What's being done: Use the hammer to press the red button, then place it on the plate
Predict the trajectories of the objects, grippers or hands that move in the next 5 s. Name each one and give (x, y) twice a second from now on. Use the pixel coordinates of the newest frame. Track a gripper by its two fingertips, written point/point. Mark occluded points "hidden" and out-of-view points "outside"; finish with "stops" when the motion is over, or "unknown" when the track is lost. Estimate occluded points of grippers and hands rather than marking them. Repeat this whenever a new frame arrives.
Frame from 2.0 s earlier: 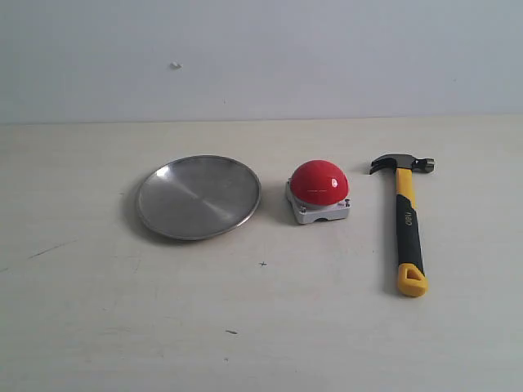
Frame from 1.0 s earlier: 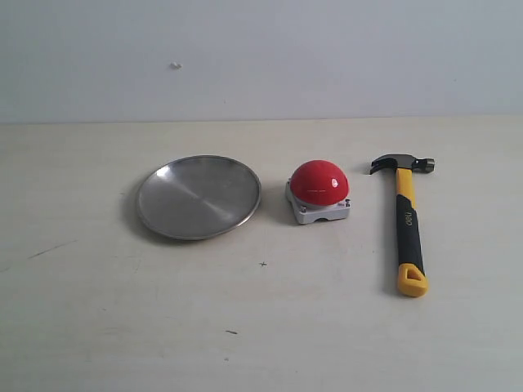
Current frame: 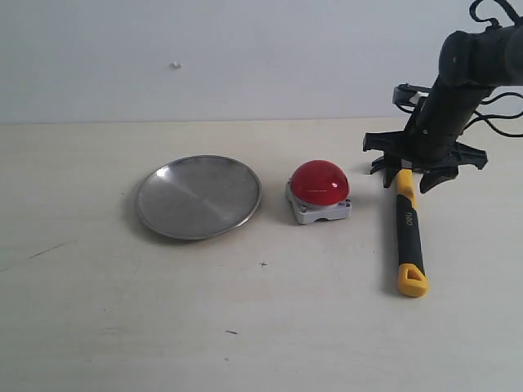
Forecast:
black and yellow claw hammer: (407, 222) (407, 222) (409, 223) (412, 217) (414, 211) (419, 203) (424, 192) (425, 184) (423, 179) (426, 148) (429, 102)
robot's left gripper: outside outside outside outside outside outside outside outside outside outside (261, 119)/(272, 93)
robot's right gripper: (383, 185)/(421, 191) (382, 192)/(417, 198) (391, 196)/(425, 201) (398, 199)/(418, 201) (385, 195)/(405, 199) (385, 179)/(404, 182) (386, 175)/(405, 177) (386, 176)/(405, 177) (378, 174)/(397, 176) (376, 148)/(395, 150) (376, 114)/(395, 116)

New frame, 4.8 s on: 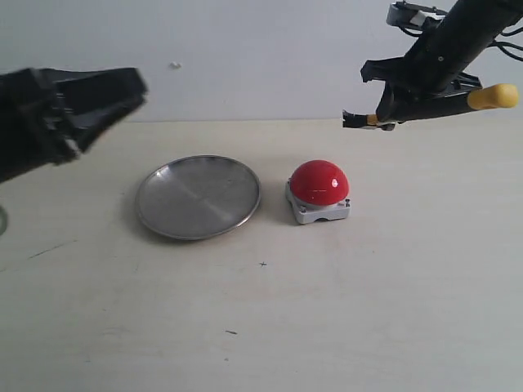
black and yellow claw hammer: (431, 107) (425, 94) (415, 81) (403, 78) (392, 83) (377, 77) (381, 70) (382, 67) (382, 74) (384, 84) (385, 87)
robot's left gripper: (148, 95)/(152, 81) (343, 109)/(354, 74) (399, 103)/(403, 60) (403, 97)/(406, 57) (406, 104)/(411, 64) (412, 106)/(417, 65) (407, 96)/(409, 54) (420, 76)/(422, 38) (421, 76)/(423, 52) (425, 98)/(432, 78) (428, 126)/(437, 109)
robot's right gripper: (377, 117)/(396, 119) (376, 104)/(394, 106) (355, 78)/(373, 78) (358, 73)/(377, 72) (360, 63)/(379, 63) (334, 65)/(353, 63) (338, 56)/(357, 52) (338, 51)/(358, 47) (339, 52)/(359, 48) (342, 52)/(362, 48) (337, 19)/(384, 10)

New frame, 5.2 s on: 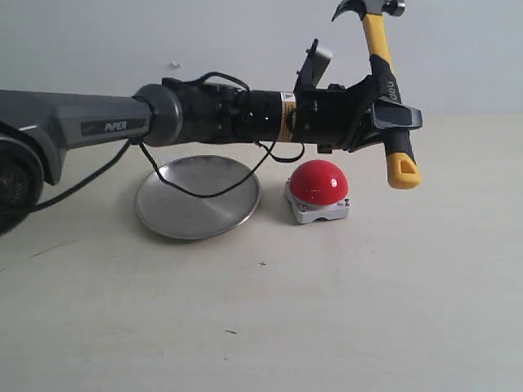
black and yellow claw hammer: (386, 87) (366, 81) (346, 75) (278, 71) (209, 67) (242, 156) (269, 158) (258, 112) (263, 198) (254, 154) (230, 150)
robot's left gripper: (414, 124)/(427, 113) (386, 141)/(399, 138) (316, 117)/(326, 112) (196, 82)/(206, 75) (190, 106)/(207, 109) (216, 193)/(233, 197) (242, 203)/(260, 209) (233, 141)/(252, 146) (244, 235)/(261, 241) (226, 149)/(246, 154) (189, 144)/(209, 149)

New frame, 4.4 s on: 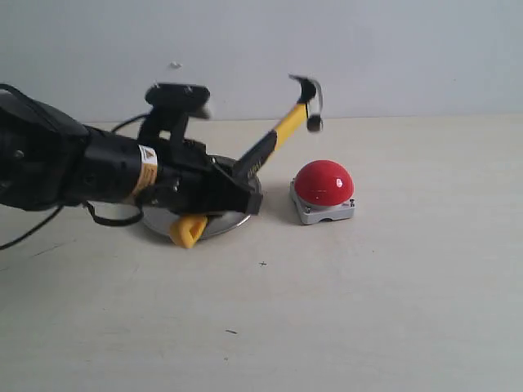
black and yellow claw hammer: (259, 154) (235, 151) (211, 147) (194, 146) (192, 155) (184, 166) (186, 172) (188, 178) (185, 174) (183, 173) (190, 174)
robot's left gripper: (236, 187)/(254, 192) (194, 122)/(215, 127) (155, 156)/(169, 153) (188, 183)/(195, 175) (184, 194)/(191, 185) (179, 202)/(185, 192) (187, 206)/(190, 194) (188, 208)/(192, 195) (185, 197)/(189, 182) (186, 202)/(189, 186) (187, 205)/(191, 176)

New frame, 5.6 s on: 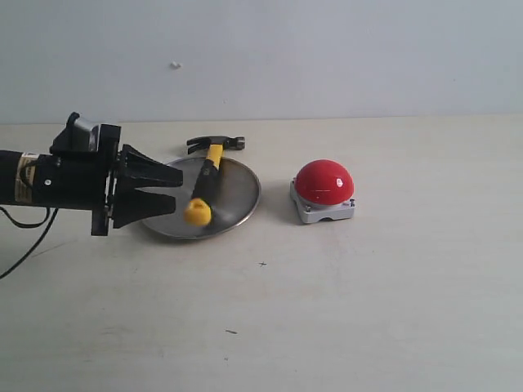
black and yellow claw hammer: (208, 176) (214, 187) stops
robot's left gripper: (178, 206)/(186, 177) (173, 204)/(180, 181) (146, 153)/(146, 153) outside outside outside outside outside outside outside outside

